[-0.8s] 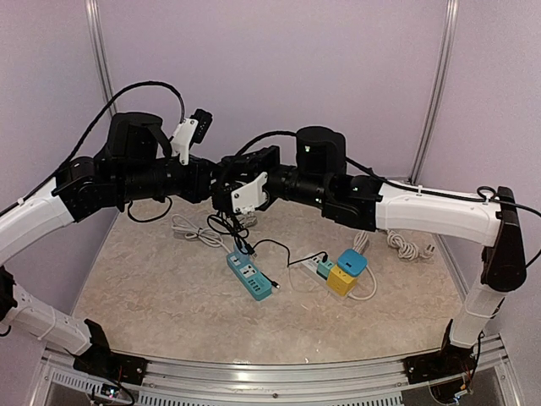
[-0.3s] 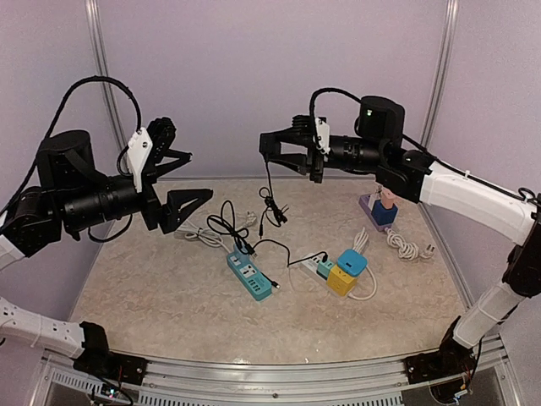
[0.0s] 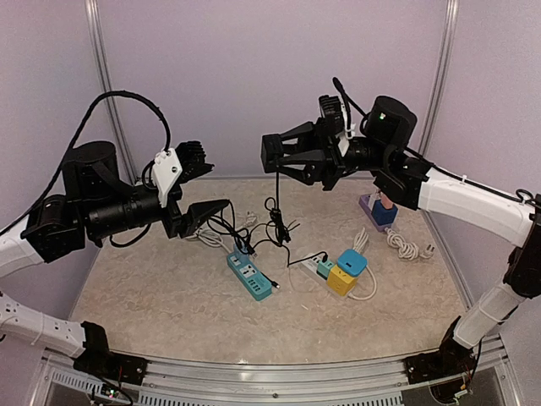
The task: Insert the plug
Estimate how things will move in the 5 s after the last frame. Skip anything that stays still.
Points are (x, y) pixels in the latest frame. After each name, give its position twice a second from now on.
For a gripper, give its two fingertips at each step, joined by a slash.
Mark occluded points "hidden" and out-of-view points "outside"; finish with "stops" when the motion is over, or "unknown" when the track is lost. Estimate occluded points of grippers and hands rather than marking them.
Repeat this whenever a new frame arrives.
black power adapter plug: (271, 153) (267, 167) (263, 171) (262, 171) (261, 170) (260, 169) (253, 164) (234, 153) (239, 163) (239, 168) (249, 192)
robot's left gripper: (211, 168)/(228, 202) (242, 159)/(258, 198) (259, 171)/(267, 196) (259, 172)/(267, 192) (259, 171)/(267, 191) (258, 171)/(266, 190) (251, 168)/(260, 186) (231, 157)/(243, 172) (227, 169)/(241, 180) (230, 171)/(243, 181) (203, 189)/(232, 207)
robot's right gripper: (270, 162)/(267, 146) (266, 177)/(259, 161) (262, 182)/(255, 166) (262, 181)/(255, 164) (260, 182)/(253, 165) (259, 182)/(252, 165) (256, 201)/(242, 157) (263, 169)/(273, 130) (236, 149)/(267, 129) (234, 166)/(239, 162) (247, 191)/(254, 186)

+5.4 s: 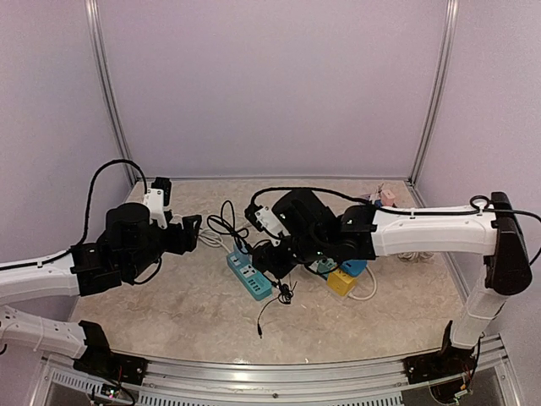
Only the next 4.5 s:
black power adapter plug: (263, 257) (260, 256) (257, 262) (253, 262) (250, 262) (247, 261) stops
robot's left gripper: (171, 214)/(200, 218) (172, 218)/(200, 221) (170, 218)/(198, 220) (169, 219)/(197, 221) (134, 214)/(160, 208) (118, 225)/(144, 217) (118, 222)/(144, 213) (131, 169)/(158, 161) (95, 186)/(123, 182) (114, 183)/(143, 183)
robot's right gripper: (256, 259)/(263, 254) (253, 257)/(260, 253) (250, 264)/(256, 260) (248, 261)/(254, 258) (246, 263)/(252, 259) (244, 262)/(250, 258) (240, 276)/(266, 254) (268, 187)/(298, 171) (371, 161)/(400, 161) (409, 201)/(441, 201)

